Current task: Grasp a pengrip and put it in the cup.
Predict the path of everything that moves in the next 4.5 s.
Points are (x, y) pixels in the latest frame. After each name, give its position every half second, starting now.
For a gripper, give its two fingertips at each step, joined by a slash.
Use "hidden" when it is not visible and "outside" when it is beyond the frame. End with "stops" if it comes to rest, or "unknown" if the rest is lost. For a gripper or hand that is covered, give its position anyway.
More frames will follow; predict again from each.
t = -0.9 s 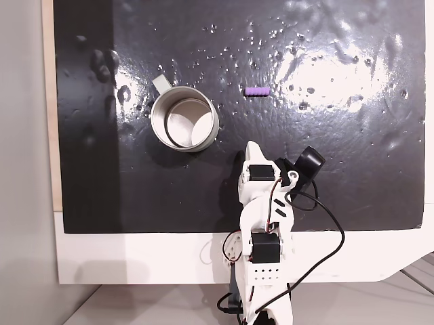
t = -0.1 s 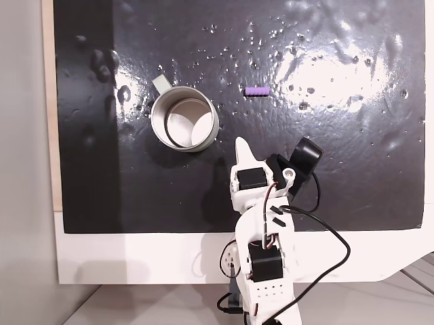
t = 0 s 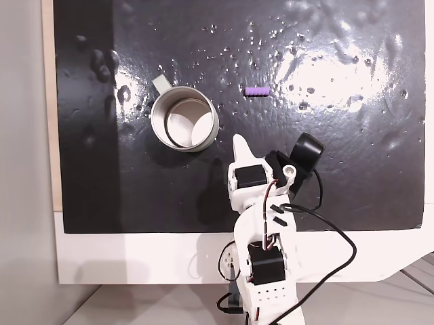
purple pen grip: (257, 91) (257, 91) hidden hidden hidden hidden hidden (256, 77) hidden hidden
gripper: (243, 136)/(243, 136) (246, 108)/(246, 105) (253, 95)/(255, 74) (260, 101)/(262, 79) (261, 107)/(262, 87) (261, 100)/(261, 98) (283, 83)/(283, 82) (263, 76)/(263, 75) (188, 102)/(187, 100) (188, 113)/(171, 84)

